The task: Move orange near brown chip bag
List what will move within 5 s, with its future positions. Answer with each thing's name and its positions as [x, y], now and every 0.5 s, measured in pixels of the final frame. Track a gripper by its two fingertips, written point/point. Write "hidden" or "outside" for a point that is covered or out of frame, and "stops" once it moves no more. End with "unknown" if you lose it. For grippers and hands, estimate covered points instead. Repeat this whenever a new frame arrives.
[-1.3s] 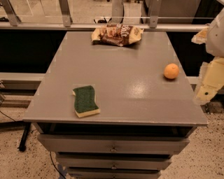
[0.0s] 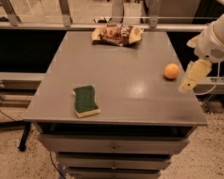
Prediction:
orange: [171, 71] [171, 71] [171, 71] [171, 71] [173, 69] [172, 66] [171, 65] [159, 59] [142, 51] [137, 47] [131, 43]
robot gripper: [182, 90]/[188, 44] [176, 87]/[187, 47] [171, 84]/[186, 50] [166, 80]/[180, 57] [168, 72]/[173, 64] [167, 69]/[172, 61] [167, 69]/[171, 61] [155, 63]/[159, 55] [138, 55]/[143, 47] [133, 51]/[137, 43] [127, 46]/[132, 39]

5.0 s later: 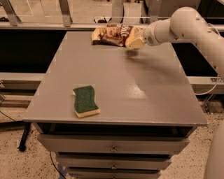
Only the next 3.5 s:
orange: [131, 43] [134, 41] [136, 42] [137, 42] stops
robot gripper: [127, 46]/[132, 39] [130, 44]/[135, 38] [131, 45]/[136, 38] [132, 45]/[137, 39] [133, 45]/[138, 39] [130, 50]/[141, 36] [136, 50]/[154, 33] [145, 49]/[167, 31]

